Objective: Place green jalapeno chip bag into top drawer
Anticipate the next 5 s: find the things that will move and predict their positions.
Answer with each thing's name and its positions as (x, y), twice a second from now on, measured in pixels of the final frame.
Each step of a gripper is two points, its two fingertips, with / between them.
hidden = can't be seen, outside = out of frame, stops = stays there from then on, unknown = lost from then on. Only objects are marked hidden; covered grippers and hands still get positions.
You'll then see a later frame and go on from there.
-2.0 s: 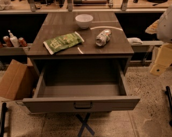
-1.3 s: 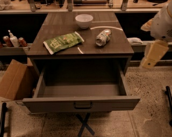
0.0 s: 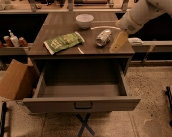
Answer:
robot gripper with yellow fingers: (112, 51)/(116, 24) (103, 47)/(106, 22) (96, 46)/(99, 21) (94, 46)/(97, 22) (89, 45)/(92, 24) (83, 45)/(89, 26) (77, 46)/(83, 28) (74, 47)/(79, 31) (73, 46)/(77, 34) (72, 43)/(75, 36) (73, 41)/(74, 38)

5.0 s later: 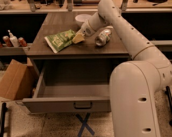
green jalapeno chip bag: (62, 40) (66, 37) (66, 37) (64, 40) (62, 53) (61, 65) (62, 73) (67, 78) (72, 81) (77, 82) (79, 82)
robot gripper with yellow fingers: (73, 41)/(74, 38) (77, 33)/(78, 30) (77, 31)/(78, 28) (76, 34)/(76, 31) (74, 46)/(75, 42) (74, 59)/(74, 55) (74, 66)/(75, 62) (79, 72)/(80, 69) (84, 77)/(85, 74) (89, 79)/(89, 77) (90, 79)/(90, 77)

